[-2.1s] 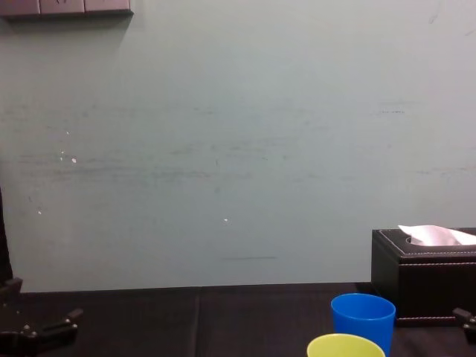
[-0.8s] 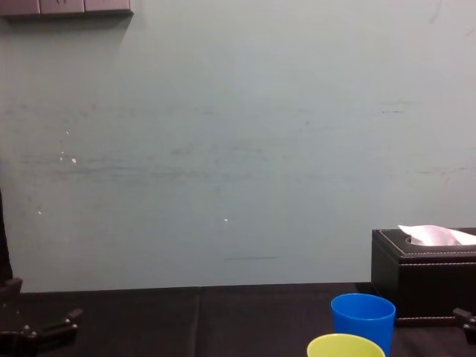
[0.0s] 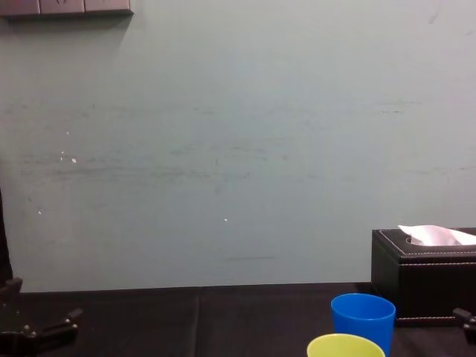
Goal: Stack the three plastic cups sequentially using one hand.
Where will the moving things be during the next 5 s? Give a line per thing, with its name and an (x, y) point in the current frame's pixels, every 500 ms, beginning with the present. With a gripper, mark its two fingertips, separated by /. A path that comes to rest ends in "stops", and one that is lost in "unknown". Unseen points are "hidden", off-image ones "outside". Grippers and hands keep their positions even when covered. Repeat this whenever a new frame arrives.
right gripper: (456, 313)/(475, 287) (456, 313)/(475, 287) (456, 313)/(475, 287) (464, 314)/(475, 288) (470, 314)/(475, 289) outside outside outside outside outside outside

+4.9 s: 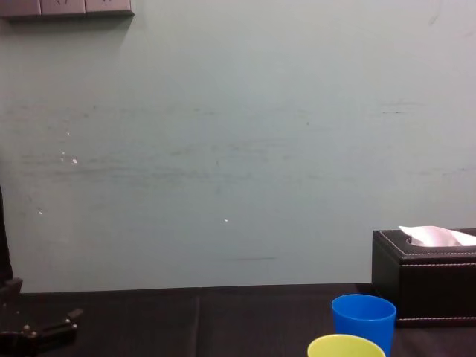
purple plastic cup: hidden hidden hidden hidden hidden hidden (431, 323) (405, 259) (383, 248) (364, 253) (363, 259)
right gripper: outside outside outside outside outside outside (398, 327)/(446, 306) (372, 255)/(418, 236) (352, 242)/(395, 225) (335, 247)/(374, 231) (334, 253)/(373, 238)

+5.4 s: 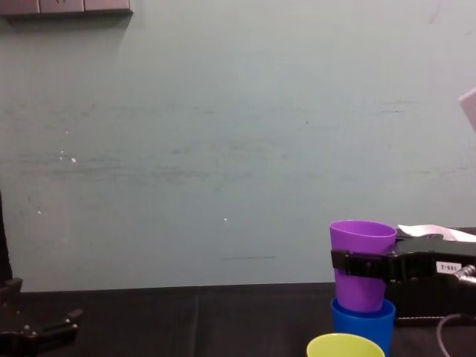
purple plastic cup: (361, 265) (361, 273) (361, 282) (362, 308) (363, 324) stops
right gripper: (333, 258)/(372, 243) (333, 267)/(372, 252) (333, 277)/(372, 261) (331, 278)/(374, 259) (329, 270)/(375, 249) (336, 257)/(382, 235) (383, 308)/(427, 281) outside outside outside outside

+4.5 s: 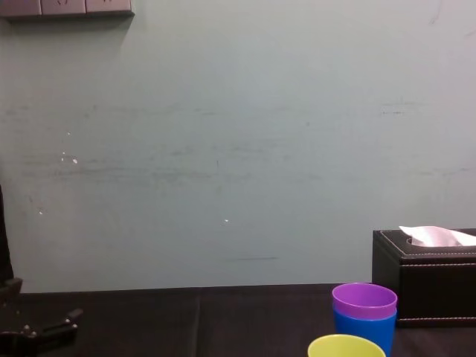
yellow plastic cup: (346, 356) (346, 356) (346, 356) (346, 356) (346, 356) (345, 356) (347, 352) (347, 339) (347, 312) (350, 246) (358, 237)
right gripper: outside outside outside outside outside outside outside outside (306, 329)/(356, 300) (313, 253)/(360, 232) (323, 242)/(367, 225)

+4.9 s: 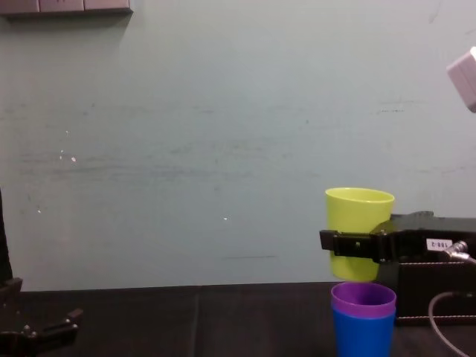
yellow plastic cup: (357, 234) (361, 250) (365, 266) (364, 289) (363, 311) (363, 315) stops
right gripper: (322, 239)/(366, 222) (327, 256)/(370, 238) (331, 273)/(373, 255) (329, 276)/(374, 256) (327, 278)/(374, 257) (363, 276)/(408, 254) (409, 273)/(451, 251) (443, 290)/(475, 266) (443, 306)/(475, 281) stops

